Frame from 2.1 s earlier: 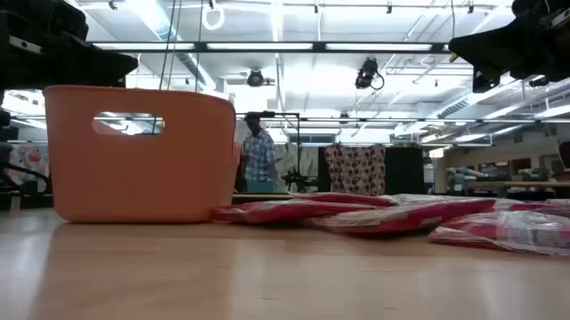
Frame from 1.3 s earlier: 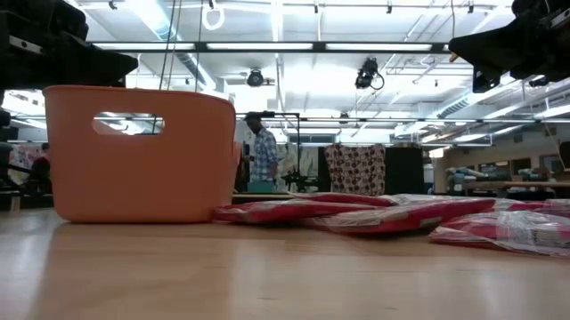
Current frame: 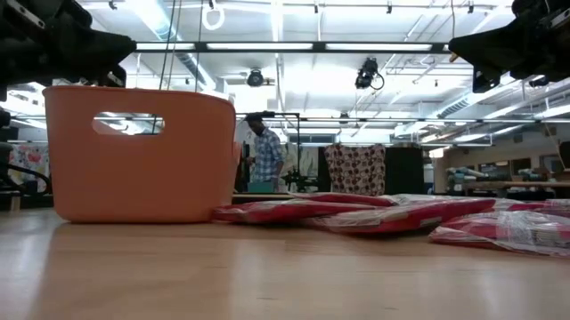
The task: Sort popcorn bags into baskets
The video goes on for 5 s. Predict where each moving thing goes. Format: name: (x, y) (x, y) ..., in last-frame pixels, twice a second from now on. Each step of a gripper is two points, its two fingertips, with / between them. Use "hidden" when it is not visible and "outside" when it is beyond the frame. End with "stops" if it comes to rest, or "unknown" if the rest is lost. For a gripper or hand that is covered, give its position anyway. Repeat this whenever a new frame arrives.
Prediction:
red popcorn bag: (343, 201) (343, 201) (343, 201) (343, 201) (343, 201) (343, 201) (343, 201) (344, 200) (348, 188) (311, 140) (248, 112)
red popcorn bag: (456, 204) (456, 204) (456, 204) (456, 204) (456, 204) (456, 204) (456, 204) (456, 204) (460, 198) (468, 203) (469, 212)
robot's left gripper: (136, 46)/(133, 43) (161, 64)/(160, 61) (220, 68)/(220, 65) (276, 95)/(277, 90) (315, 133)/(321, 125) (341, 153)/(353, 157) (348, 169)/(361, 180) (339, 194)/(349, 205) (343, 192)/(344, 193) (307, 109)/(308, 110) (245, 74)/(246, 74)
robot's right gripper: (449, 44)/(448, 45) (446, 38)/(445, 39) (448, 25)/(447, 26) (436, 37)/(436, 38) (429, 44)/(429, 45) (425, 63)/(424, 63) stops

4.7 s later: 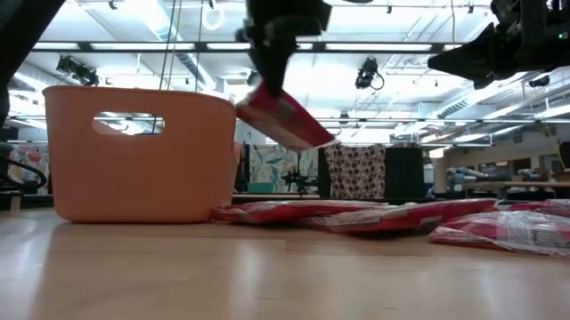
red popcorn bag: (285, 116) (224, 108) (163, 100) (133, 111) hidden hidden hidden hidden hidden hidden hidden
red popcorn bag: (343, 209) (343, 209) (343, 209) (343, 209) (343, 209) (343, 209) (343, 209) (343, 209) (343, 205) (344, 188) (308, 149)
robot's left gripper: (276, 96)/(277, 96) (240, 70)/(241, 70) (162, 70)/(164, 70) (163, 101)/(166, 101) (187, 106)/(205, 105) (286, 97)/(298, 89) (311, 160)/(323, 160) (354, 167)/(363, 173) (350, 207)/(353, 219) (342, 208)/(343, 208) (324, 95)/(324, 95)
robot's right gripper: (427, 62)/(427, 63) (427, 56)/(427, 56) (423, 53)/(423, 53) (420, 46)/(420, 47) (420, 45)/(420, 45) (420, 43)/(420, 43) (420, 45)/(419, 45) (418, 48)/(418, 48) (418, 48)/(418, 49) (418, 48)/(418, 49) (418, 53)/(418, 53)

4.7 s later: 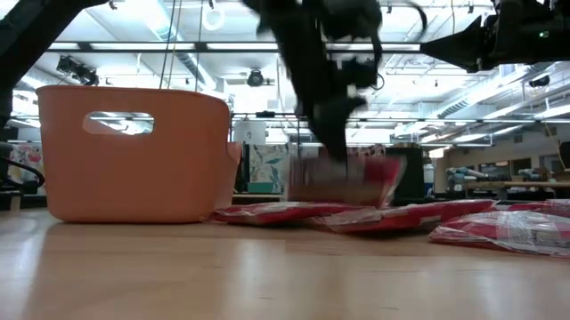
red popcorn bag: (345, 181) (283, 128) (222, 74) (154, 107) hidden hidden hidden hidden hidden hidden hidden
red popcorn bag: (286, 213) (286, 213) (286, 213) (286, 213) (286, 213) (286, 213) (286, 213) (285, 212) (284, 211) (290, 189) (307, 137)
red popcorn bag: (398, 217) (397, 217) (395, 217) (395, 217) (395, 217) (395, 217) (395, 217) (393, 217) (390, 218) (386, 220) (379, 222)
robot's left gripper: (345, 160)/(345, 160) (297, 79)/(297, 79) (233, 53)/(233, 53) (159, 91)/(162, 91) (212, 94)/(229, 89) (309, 123)/(326, 110) (317, 170)/(340, 166) (324, 196)/(347, 195) (315, 218)/(332, 222) (329, 211)/(329, 211) (337, 124)/(337, 124)

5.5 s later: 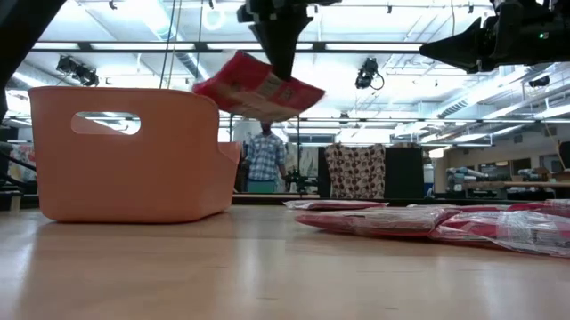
red popcorn bag: (258, 88) (221, 92) (175, 109) hidden hidden hidden hidden hidden hidden hidden hidden
red popcorn bag: (336, 205) (336, 205) (336, 205) (336, 205) (336, 205) (336, 205) (336, 205) (336, 205) (336, 205) (335, 191) (337, 190)
robot's left gripper: (285, 82)/(285, 82) (248, 86)/(248, 86) (199, 117)/(199, 117) (203, 133)/(210, 133) (300, 125)/(309, 122) (326, 163)/(339, 162) (324, 184)/(333, 190) (325, 193)/(332, 202) (313, 199)/(316, 205) (317, 184)/(317, 184) (319, 152)/(319, 152)
robot's right gripper: (418, 50)/(418, 51) (418, 50)/(418, 51) (418, 49)/(418, 49) (418, 49)/(418, 49) (418, 48)/(418, 48) (418, 48)/(418, 48) (418, 47)/(418, 47) (418, 47)/(418, 47) (418, 47)/(418, 47) (417, 51)/(417, 51) (405, 108)/(405, 107)

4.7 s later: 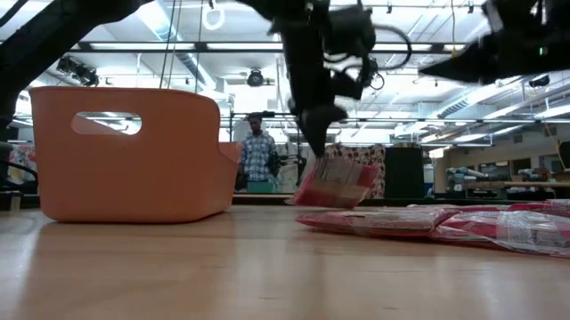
red popcorn bag: (334, 183) (340, 195) (346, 207) (346, 206) (340, 196) (331, 163) (313, 104) (266, 68) (207, 88) hidden hidden
robot's left gripper: (322, 157)/(322, 157) (317, 152)/(317, 152) (330, 188)/(333, 198) (330, 210)/(329, 217) (328, 191)/(328, 191) (316, 130)/(316, 130) (297, 63)/(297, 63) (237, 13)/(237, 13) (195, 41)/(195, 41) (172, 98)/(172, 98) (222, 106)/(229, 98)
robot's right gripper: (417, 75)/(416, 75) (395, 126)/(394, 124) (394, 138)/(394, 135) (405, 130)/(403, 128) (405, 128)/(404, 125) (405, 126)/(403, 124) (402, 120)/(402, 118) (401, 117)/(400, 115) (400, 115)/(399, 114) (398, 112)/(398, 111) (399, 106)/(395, 107)

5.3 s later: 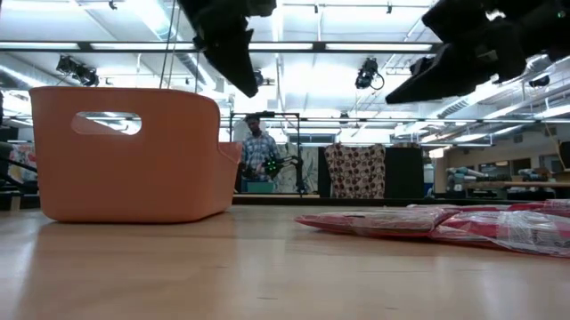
red popcorn bag: (469, 212) (469, 212) (469, 212) (453, 204) (397, 163) (301, 109) hidden hidden hidden hidden hidden
robot's left gripper: (254, 94)/(257, 93) (262, 91)/(262, 90) (248, 51)/(246, 47) (230, 28)/(228, 22) (216, 25)/(213, 17) outside outside stops
robot's right gripper: (392, 100)/(385, 101) (431, 168)/(418, 163) (492, 218)/(469, 204) (479, 216)/(476, 215) (379, 139)/(379, 138) (283, 90)/(282, 89) (197, 121)/(196, 120) (207, 122)/(199, 108) (309, 132)/(294, 129) (448, 204)/(406, 198) (444, 235)/(404, 220)

